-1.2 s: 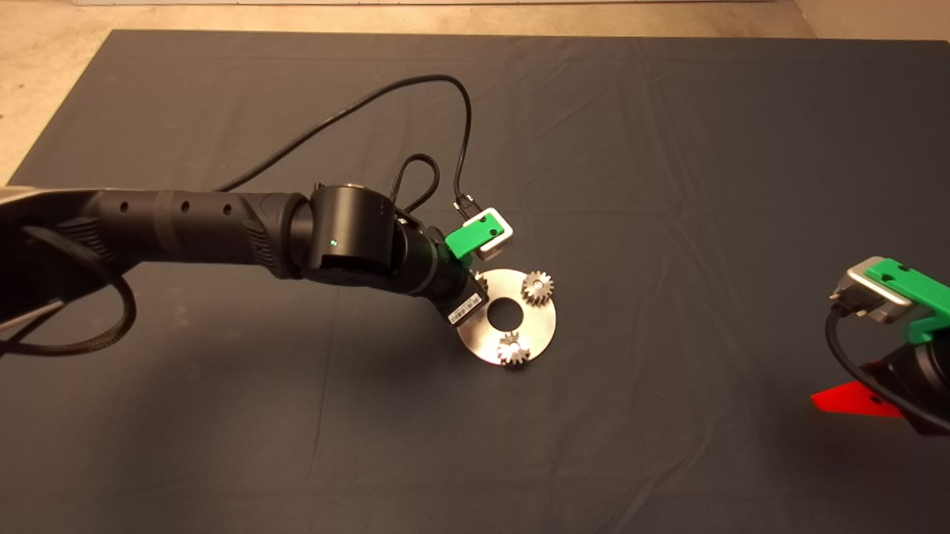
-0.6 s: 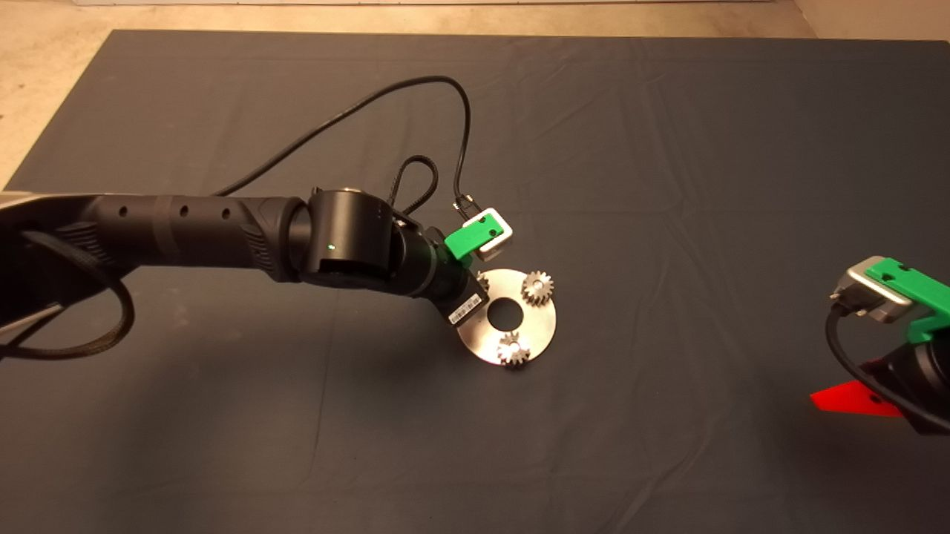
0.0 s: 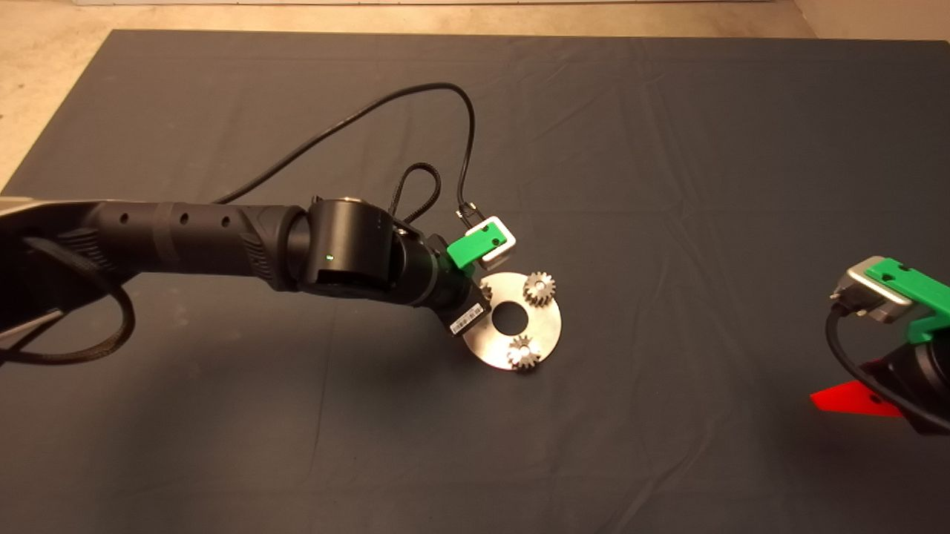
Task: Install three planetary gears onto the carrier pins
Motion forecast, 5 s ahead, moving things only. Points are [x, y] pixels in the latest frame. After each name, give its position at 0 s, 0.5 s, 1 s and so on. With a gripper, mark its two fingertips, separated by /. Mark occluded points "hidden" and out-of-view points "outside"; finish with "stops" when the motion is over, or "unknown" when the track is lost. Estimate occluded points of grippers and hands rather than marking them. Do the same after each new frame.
robot's left gripper: [473, 291]/[482, 303] [473, 293]/[481, 305] [466, 298]/[474, 310] [464, 299]/[473, 310] [453, 297]/[462, 309] [456, 298]/[464, 310] [469, 306]/[477, 318] [468, 305]/[476, 317] [470, 300]/[479, 311] [466, 294]/[474, 306] [463, 293]/[471, 305]

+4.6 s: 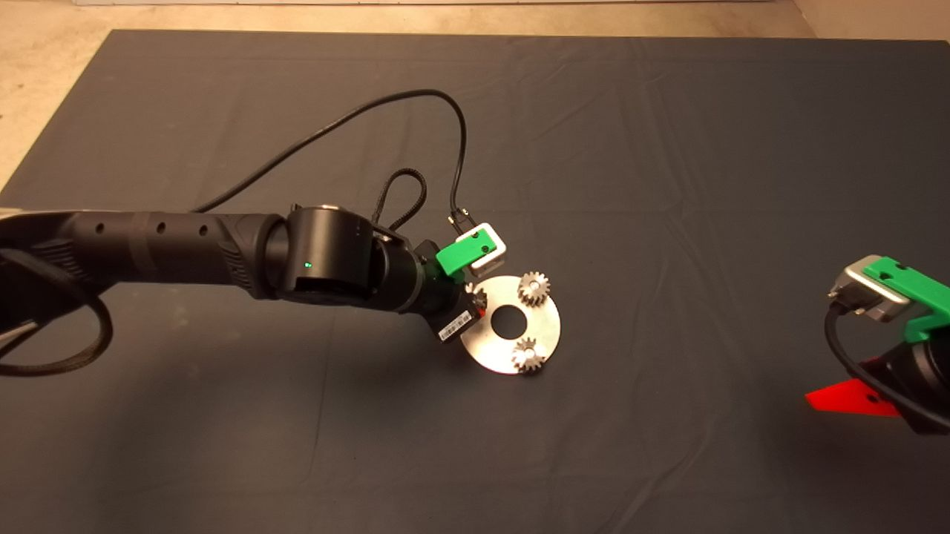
small steel gear: [471, 300] [466, 300] [466, 302] [468, 308] [471, 313] [471, 313] [471, 313] [471, 313] [472, 314] stops
robot's left gripper: [466, 294]/[473, 305] [461, 294]/[469, 306] [461, 300]/[469, 311] [466, 301]/[474, 313] [468, 308]/[475, 320] [468, 308]/[476, 320] [469, 306]/[478, 320] [469, 304]/[480, 322] [471, 302]/[484, 323] [469, 297]/[488, 327] [419, 300]/[443, 326]
robot's right gripper: [816, 396]/[851, 374] [816, 396]/[852, 374] [811, 395]/[847, 373] [809, 394]/[844, 373] [809, 394]/[843, 373] [809, 394]/[844, 373] [809, 394]/[843, 373] [809, 394]/[843, 373] [809, 394]/[844, 373] [810, 394]/[845, 373] [732, 388]/[764, 362]

